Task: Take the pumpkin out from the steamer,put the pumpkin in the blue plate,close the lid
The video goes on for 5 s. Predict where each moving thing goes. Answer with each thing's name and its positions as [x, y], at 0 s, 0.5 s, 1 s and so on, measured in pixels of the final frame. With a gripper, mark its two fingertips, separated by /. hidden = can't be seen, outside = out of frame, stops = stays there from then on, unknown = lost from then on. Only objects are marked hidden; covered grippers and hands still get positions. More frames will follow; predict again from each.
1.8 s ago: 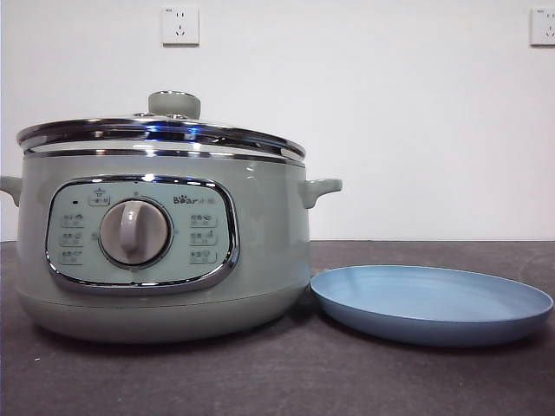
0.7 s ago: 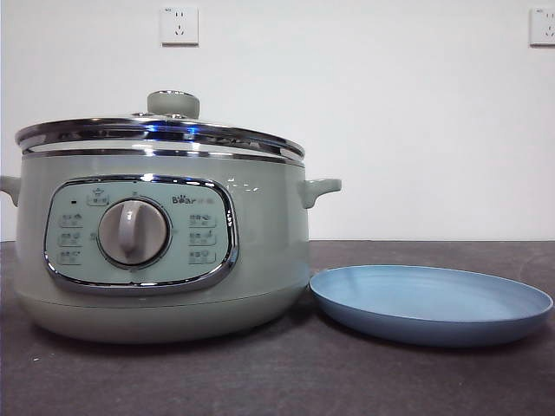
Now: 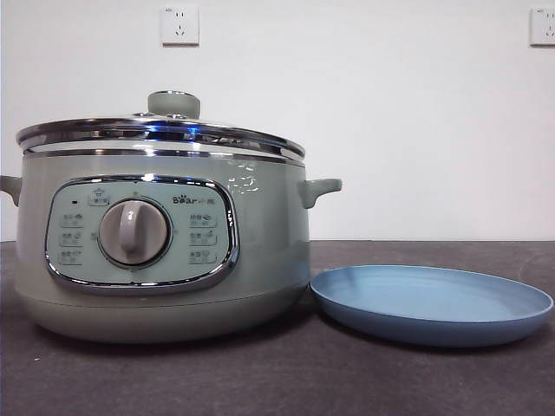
glass steamer lid with knob: [161, 129] [161, 129] [161, 129] [161, 129] [161, 129] [157, 126] [128, 72] [95, 3] hidden hidden hidden
right gripper: outside outside outside outside outside outside outside [384, 6]/[429, 50] [208, 66]/[275, 113] [127, 167]/[204, 176] [181, 184]/[252, 189]

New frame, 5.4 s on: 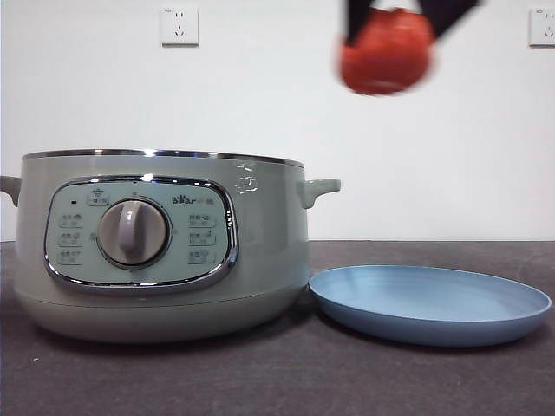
glass steamer lid with knob: hidden hidden hidden hidden [78, 2] [128, 74] [166, 124] [168, 135] [164, 137] stops
orange pumpkin: [386, 51] [492, 137] [454, 249] [444, 282] stops
left gripper: outside outside outside outside outside [146, 69]/[186, 71] [166, 109]/[203, 107] [167, 124]/[204, 121] [163, 126]/[201, 124] [118, 115]/[179, 101] outside
right gripper: [349, 45]/[423, 43] [447, 146]/[530, 128] [410, 253]/[491, 241] [396, 285]/[482, 275] [391, 180]/[477, 188] [419, 73]/[506, 92] [428, 51]/[516, 71] [428, 49]/[515, 70] [427, 49]/[514, 69] [430, 53]/[517, 73] outside

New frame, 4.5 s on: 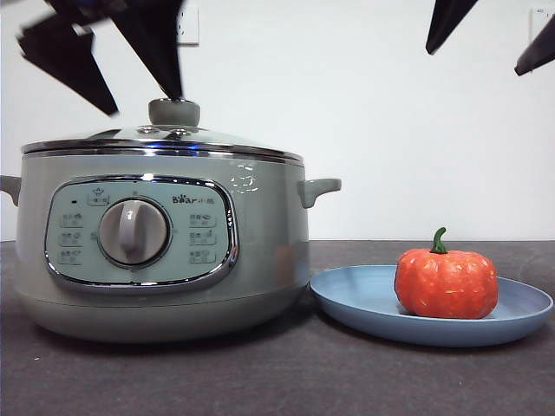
right gripper: [430, 53]/[518, 74] outside [517, 57]/[521, 62] [521, 69]/[526, 75] [529, 87]/[534, 94] [534, 99]/[540, 106] [537, 102]/[543, 110] [537, 102]/[543, 110] outside outside outside

